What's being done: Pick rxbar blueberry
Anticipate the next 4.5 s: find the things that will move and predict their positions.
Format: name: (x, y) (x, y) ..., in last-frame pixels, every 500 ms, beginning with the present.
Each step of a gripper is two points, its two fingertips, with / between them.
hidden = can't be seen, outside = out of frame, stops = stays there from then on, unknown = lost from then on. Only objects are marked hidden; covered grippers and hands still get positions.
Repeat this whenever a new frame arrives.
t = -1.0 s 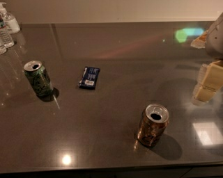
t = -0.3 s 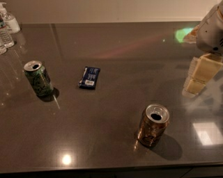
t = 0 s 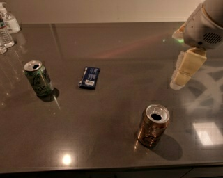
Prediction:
robot gripper: (175, 87)/(174, 36) (164, 82)/(164, 35) (148, 84)/(149, 40) (128, 90)/(130, 49) (114, 92)/(117, 53) (103, 91)/(108, 56) (90, 90)/(97, 58) (89, 89)/(95, 62) (87, 86)/(92, 68) (88, 82)/(92, 66)

